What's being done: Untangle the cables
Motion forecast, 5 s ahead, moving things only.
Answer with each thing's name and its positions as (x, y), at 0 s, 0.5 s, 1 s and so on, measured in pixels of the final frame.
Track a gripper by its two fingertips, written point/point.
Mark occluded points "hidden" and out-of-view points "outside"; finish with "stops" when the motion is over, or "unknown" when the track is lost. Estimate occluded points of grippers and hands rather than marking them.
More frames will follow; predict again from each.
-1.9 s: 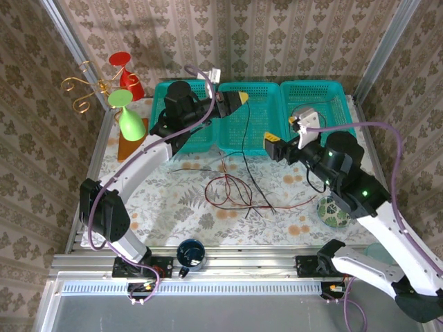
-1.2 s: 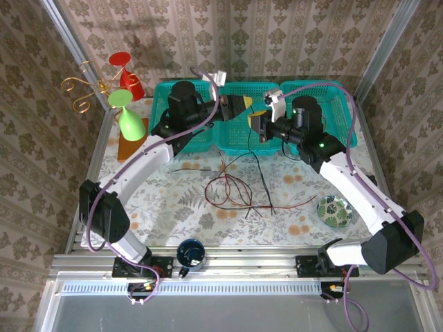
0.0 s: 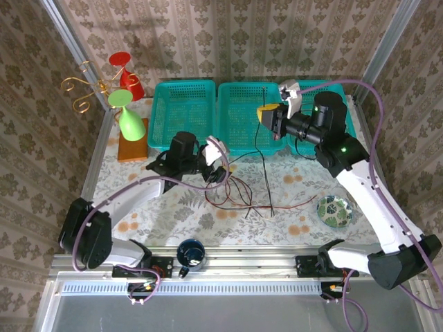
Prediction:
black cable: (262, 151) (262, 147) (271, 121) (278, 110) (284, 120) (316, 121) (344, 110) (301, 81) (280, 61) (266, 96) (259, 126)
black cable: (252, 173) (248, 164) (231, 134) (214, 120) (195, 131) (175, 140) (164, 145) (174, 140) (187, 154) (183, 146) (195, 154)
robot's left gripper: (225, 155)/(233, 170) (236, 158)/(236, 158) (214, 113)/(215, 113) (172, 115)/(172, 115) (138, 142)/(139, 143) (132, 155)/(132, 155) (152, 154)/(152, 154) (158, 144)/(158, 144) (159, 142)/(159, 142) (159, 143)/(159, 143) (174, 150)/(174, 150)
robot's right gripper: (259, 110)/(259, 110) (263, 111)/(263, 110) (310, 91)/(310, 91) (338, 90)/(339, 90) (359, 93)/(360, 93) (387, 97)/(388, 97) (375, 66)/(376, 66) (331, 22)/(332, 22) outside (264, 47)/(265, 47) (250, 116)/(250, 116)

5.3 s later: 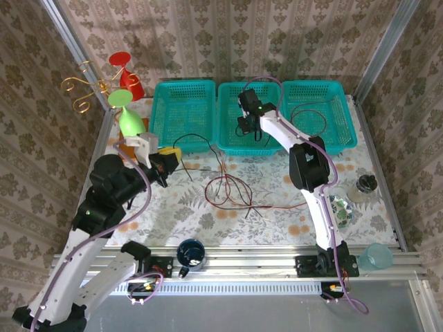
black cable: (204, 155) (206, 145) (211, 133) (191, 131) (182, 139) (178, 145) (179, 147) (190, 141) (213, 105) (237, 91) (245, 120)
robot's left gripper: (180, 150)/(180, 150) (187, 143)/(187, 143) (196, 130)/(196, 130) (175, 126)/(175, 127) (157, 141)/(157, 141) (158, 142)/(159, 143) (160, 143)/(160, 143) (174, 134)/(174, 134) (194, 90)/(194, 90) (222, 79)/(222, 80) (247, 127)/(247, 127)
robot's right gripper: (248, 126)/(251, 125) (245, 115)/(263, 111) (254, 105)/(277, 103) (235, 121)/(252, 121) (220, 134)/(236, 132) (219, 140)/(236, 137) (224, 140)/(241, 136) (232, 133)/(251, 131) (263, 122)/(282, 123) (280, 126)/(300, 127) (286, 131)/(306, 133)

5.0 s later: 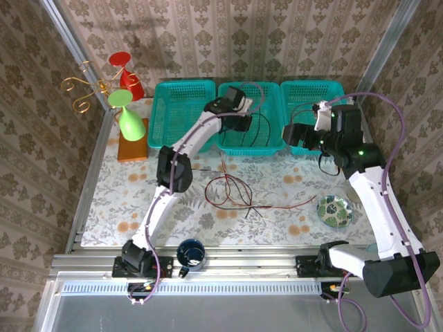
light red cable: (253, 196) (253, 196) (253, 196) (253, 196) (253, 196) (253, 194) (253, 184) (253, 174) (255, 176) (257, 174) (272, 161)
white cable: (237, 195) (237, 195) (237, 195) (237, 195) (237, 195) (238, 193) (244, 184) (251, 174) (251, 174) (253, 173) (269, 160)
dark red looped cable: (233, 194) (233, 194) (233, 194) (233, 194) (233, 194) (232, 193) (230, 191) (228, 190) (228, 190) (229, 189) (242, 186)
black looped cable: (231, 196) (231, 196) (231, 196) (231, 196) (231, 196) (231, 195) (233, 194) (234, 192) (234, 192) (235, 192) (247, 190)
black cable: (221, 181) (221, 181) (221, 181) (221, 181) (221, 181) (222, 181) (224, 180) (226, 180) (227, 178) (227, 178) (237, 174)
white cable: (219, 181) (219, 181) (219, 181) (219, 181) (219, 181) (219, 181) (221, 180) (223, 180) (224, 178) (225, 178) (236, 177)
robot's left gripper: (247, 126)/(247, 126) (239, 129)/(251, 133) (234, 102)/(250, 109) (235, 165)/(243, 173) (260, 193)/(264, 200) (259, 204)/(262, 208) (260, 208)/(260, 208) (255, 181)/(255, 181) (255, 182)/(255, 182) (255, 182)/(255, 182) (243, 159)/(252, 169)
robot's right gripper: (286, 131)/(306, 133) (286, 136)/(305, 139) (291, 164)/(309, 172) (293, 178)/(310, 191) (314, 156)/(334, 170) (329, 150)/(348, 166) (328, 150)/(347, 166) (317, 149)/(329, 164) (297, 158)/(302, 167) (293, 158)/(294, 158) (307, 125)/(307, 125)

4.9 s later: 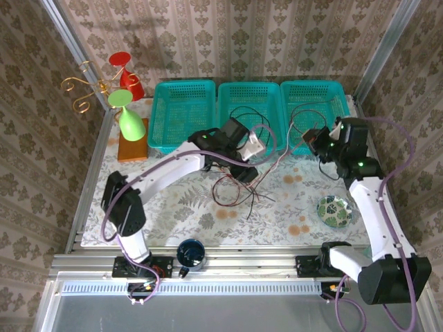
light red cable: (266, 169) (296, 128) (278, 111) (264, 130) (249, 149) (244, 155) (250, 145) (258, 132) (272, 126) (282, 128) (314, 156)
white cable: (264, 167) (288, 130) (269, 116) (256, 133) (243, 150) (239, 155) (228, 143) (217, 129) (203, 124) (174, 129) (126, 152)
dark red looped cable: (232, 189) (282, 177) stops
black looped cable: (237, 192) (289, 181) stops
black cable: (229, 177) (269, 164) stops
white cable: (227, 178) (273, 174) stops
robot's left gripper: (246, 165)/(254, 176) (231, 151)/(241, 160) (225, 142)/(236, 151) (218, 128)/(230, 133) (222, 137)/(233, 133) (233, 144)/(239, 140) (232, 133)/(232, 132) (202, 106)/(203, 106) (179, 106)/(179, 106) (134, 118)/(134, 118) (87, 136)/(88, 135)
robot's right gripper: (303, 135)/(304, 136) (312, 85)/(313, 85) (300, 62)/(300, 62) (261, 111)/(262, 111) (254, 122)/(255, 123) (253, 123)/(254, 123) (266, 121)/(267, 122) (301, 117)/(302, 117) (331, 108)/(332, 108) (353, 113)/(354, 113) (380, 121)/(381, 122)

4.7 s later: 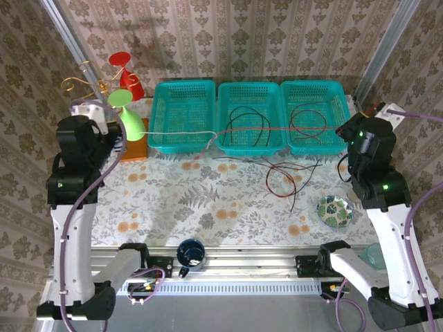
light red cable: (284, 129) (328, 154) (341, 110) (332, 93) (321, 88) (305, 123) stops
white cable: (161, 132) (122, 158) (153, 154) (164, 163) (173, 169) (175, 170) (175, 165) (172, 132) (169, 100) (176, 71) (186, 116)
robot's left gripper: (113, 124)/(113, 124) (95, 133)/(95, 132) (145, 135)/(146, 135) (162, 148)/(162, 148) (164, 148)/(164, 148) (165, 150)/(165, 150) (167, 151)/(167, 151) (162, 122)/(162, 122) (160, 65)/(161, 65) (160, 15)/(160, 15) (193, 71)/(193, 71)
robot's right gripper: (362, 115)/(363, 115) (378, 119)/(379, 120) (378, 61)/(378, 61) outside (347, 38)/(348, 38) (320, 113)/(321, 113) (310, 119)/(326, 124) (316, 89)/(340, 102) (308, 111)/(329, 125) (308, 109)/(329, 122) (309, 108)/(331, 121)

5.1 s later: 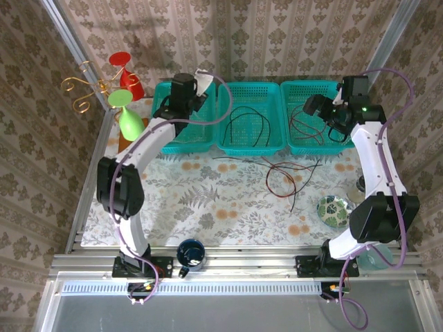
dark red looped cable: (282, 177) (282, 177) (282, 177) (282, 177) (282, 177) (282, 177) (282, 172) (281, 164) (280, 156) (276, 176) (276, 176)
black looped cable: (289, 181) (289, 181) (289, 181) (289, 181) (289, 181) (289, 181) (289, 176) (289, 167) (289, 158) (287, 178) (287, 178)
black cable: (269, 164) (269, 164) (269, 164) (269, 164) (269, 164) (269, 164) (270, 159) (272, 152) (274, 145) (272, 134) (251, 129)
white cable: (273, 174) (273, 174) (273, 174) (273, 174) (273, 174) (273, 174) (274, 167) (276, 157) (278, 147) (276, 136) (258, 136)
robot's left gripper: (194, 85)/(194, 85) (191, 111)/(191, 111) (186, 126)/(200, 130) (184, 93)/(205, 101) (193, 116)/(212, 125) (186, 134)/(206, 141) (184, 137)/(204, 143) (184, 139)/(204, 144) (181, 133)/(202, 138) (184, 128)/(202, 135) (209, 127)/(223, 141)
robot's right gripper: (309, 107)/(332, 120) (309, 109)/(332, 122) (310, 117)/(332, 129) (296, 153)/(317, 164) (282, 182)/(297, 187) (282, 188)/(296, 192) (289, 203)/(299, 206) (293, 206)/(294, 206) (293, 152)/(294, 152) (283, 123)/(284, 123) (268, 126)/(269, 127)

